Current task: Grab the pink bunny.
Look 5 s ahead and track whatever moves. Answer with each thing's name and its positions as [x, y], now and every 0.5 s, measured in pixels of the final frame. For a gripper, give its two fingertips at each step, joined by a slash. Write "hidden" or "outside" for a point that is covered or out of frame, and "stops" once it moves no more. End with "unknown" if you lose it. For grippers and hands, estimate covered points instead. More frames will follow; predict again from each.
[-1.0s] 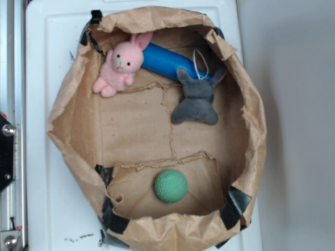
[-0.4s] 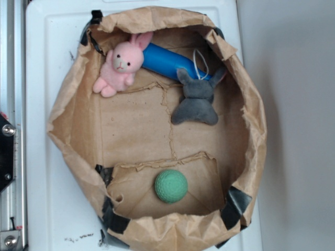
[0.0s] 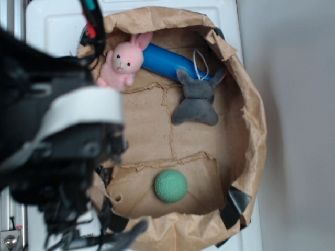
blue plastic bottle: [172, 64] [172, 64] [172, 64] [172, 64] [172, 64] [172, 64] [172, 64] [172, 64] [172, 64] [177, 63] [188, 56]
black robot gripper: [79, 222]/[73, 175] [103, 151]/[94, 105] [110, 138]/[102, 94] [138, 134]/[130, 93] [145, 138]/[136, 97] [144, 140]/[132, 99] [162, 142]/[153, 101] [148, 127]/[141, 88] [159, 106]/[147, 67] [168, 99]/[159, 62] [155, 94]/[163, 56]

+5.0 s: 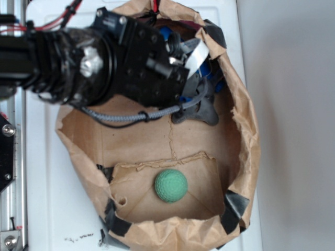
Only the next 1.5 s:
pink plush bunny: hidden hidden [118, 81] [109, 82]
blue plastic bottle: [188, 56] [188, 56] [185, 63] [185, 63]
black robot gripper: [155, 94]/[163, 56] [145, 84]/[149, 59] [143, 84]/[136, 62] [133, 85]/[123, 61]

